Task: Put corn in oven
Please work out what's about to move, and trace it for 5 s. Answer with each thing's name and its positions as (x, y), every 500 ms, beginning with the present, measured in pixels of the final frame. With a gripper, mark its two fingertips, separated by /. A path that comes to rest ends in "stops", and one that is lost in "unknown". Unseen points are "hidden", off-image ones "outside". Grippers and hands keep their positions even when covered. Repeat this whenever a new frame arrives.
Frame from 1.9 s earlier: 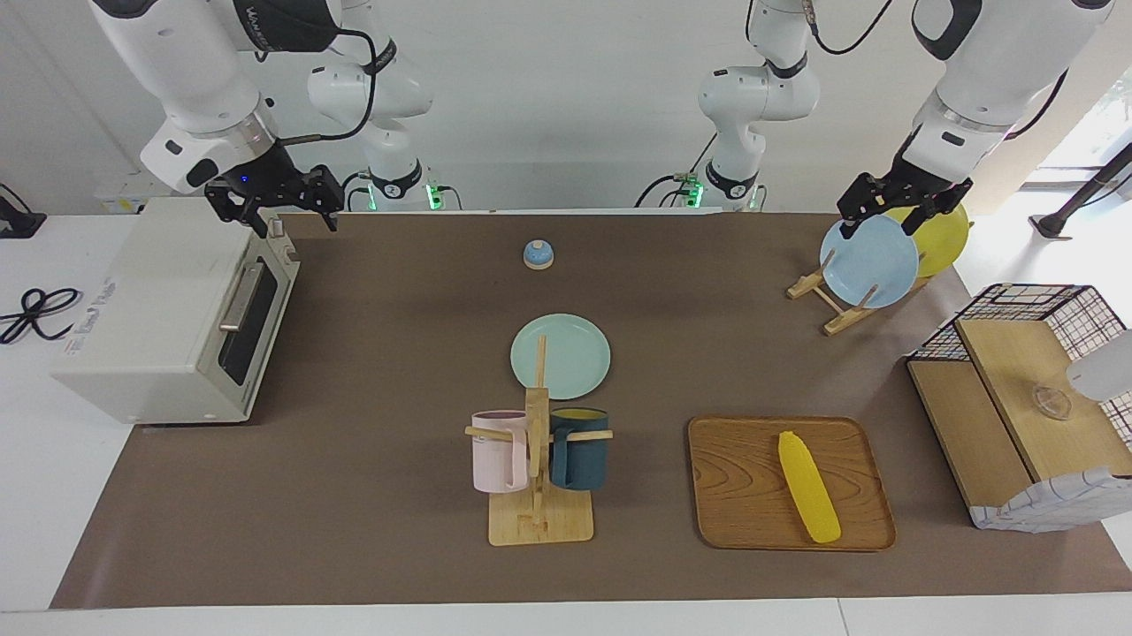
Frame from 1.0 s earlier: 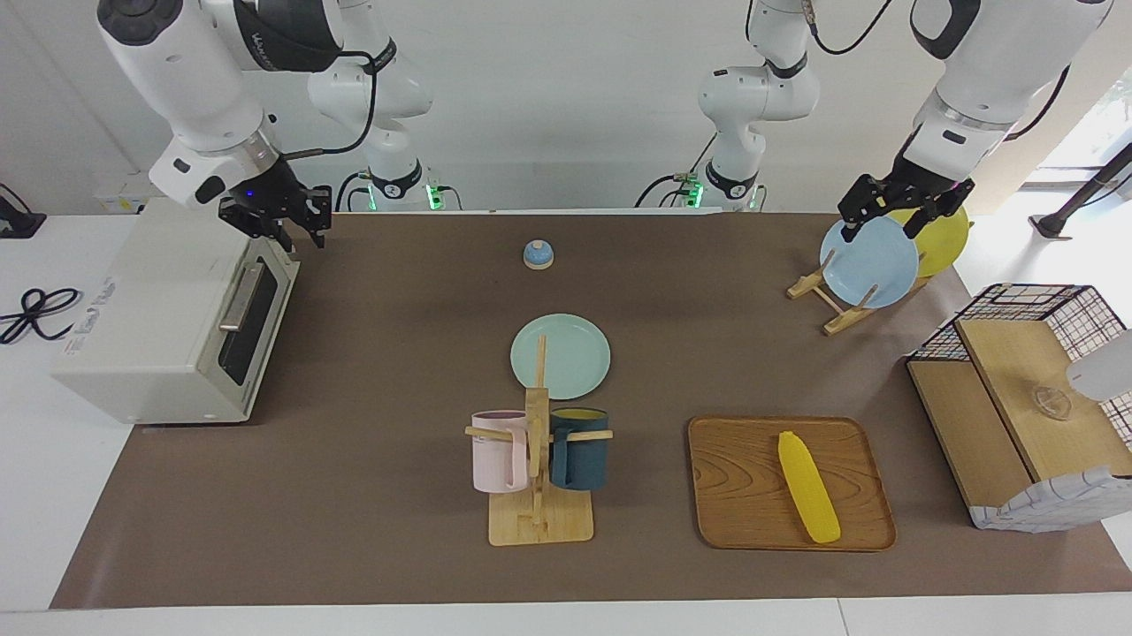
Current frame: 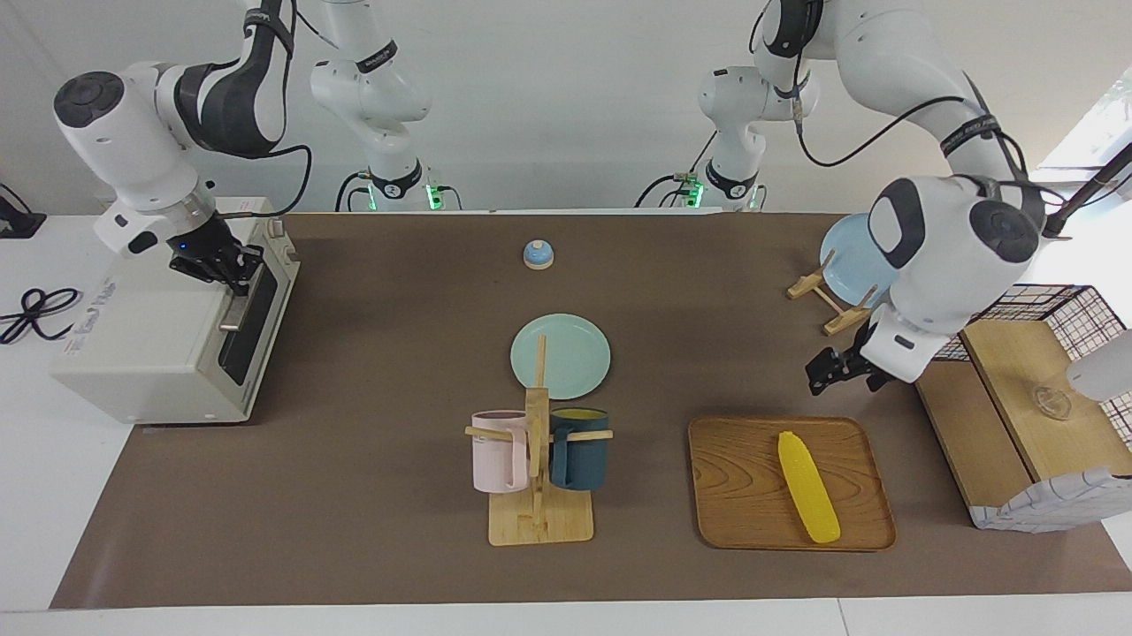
yellow corn cob: (808, 486) (808, 486) (808, 486) (806, 486) (772, 429) (673, 351) (594, 329) (566, 338) stops
oven door with glass window: (255, 322) (255, 322) (267, 326) (292, 337) (307, 346) stops
robot's left gripper: (819, 390)/(873, 385) (787, 473)/(838, 469) (783, 489)/(831, 486) (787, 492)/(817, 490) (766, 447)/(797, 442) (650, 344)/(679, 340) (569, 326)/(597, 325) (545, 340)/(572, 340) (581, 327)/(629, 326) (700, 311)/(751, 308) (813, 290)/(867, 289)
robot's right gripper: (241, 292)/(242, 292) (235, 297)/(236, 297) (271, 304)/(272, 303) (333, 340)/(334, 340) (355, 361)/(355, 361) (383, 368)/(384, 368) (452, 356)/(454, 356) (440, 348)/(459, 347) (443, 351)/(465, 349) (571, 334)/(591, 333) (599, 357)/(618, 357)

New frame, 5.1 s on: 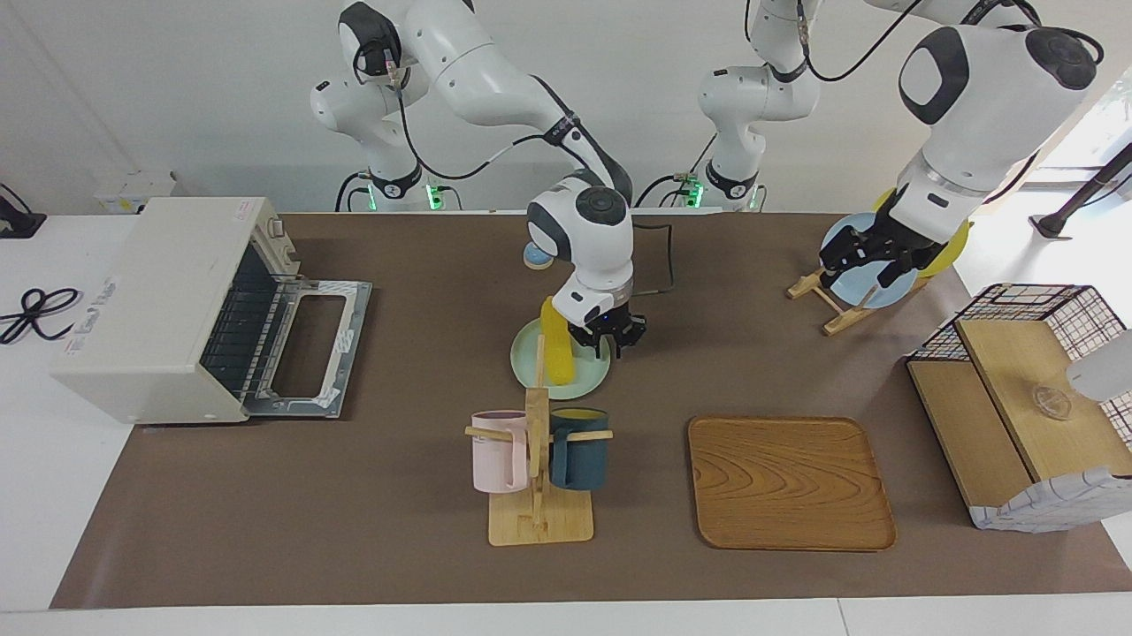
yellow corn cob: (557, 339) (552, 336) (489, 337) (378, 346) (291, 336) (252, 335) (237, 336) stops
pale green plate: (561, 355) (555, 350) (502, 342) (385, 348) (297, 338) (258, 335) (246, 338) stops
robot's left gripper: (830, 283)/(884, 282) (864, 266)/(922, 265) (855, 261)/(914, 261) (842, 243)/(902, 244) stops
robot's right gripper: (599, 358)/(618, 358) (601, 354)/(605, 354) (556, 334)/(557, 334) (425, 340)/(427, 340) (355, 327)/(356, 327) (300, 325)/(302, 325) (295, 329)/(297, 329) (293, 330)/(301, 330) (312, 328)/(326, 327) (367, 354)/(368, 354) (371, 356)/(372, 356)

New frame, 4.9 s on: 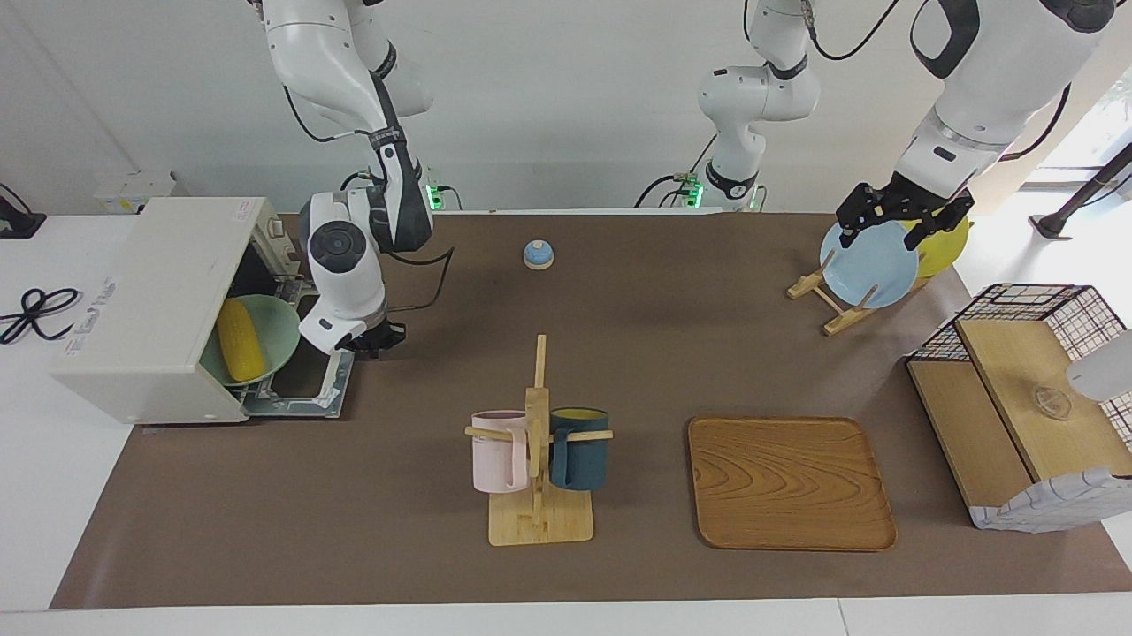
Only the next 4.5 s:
pale green plate: (248, 339) (248, 339) (244, 338) (225, 334) (216, 337) stops
oven door with glass window: (309, 348) (309, 348) (307, 346) (288, 333) (256, 322) stops
robot's right gripper: (373, 356)/(373, 356) (363, 355)/(364, 355) (359, 354)/(359, 354) (317, 325)/(317, 324) (241, 302)/(242, 301) (232, 299)/(254, 297) (231, 254)/(272, 248) (226, 236)/(292, 225) (252, 234)/(317, 224) (248, 231)/(314, 224)

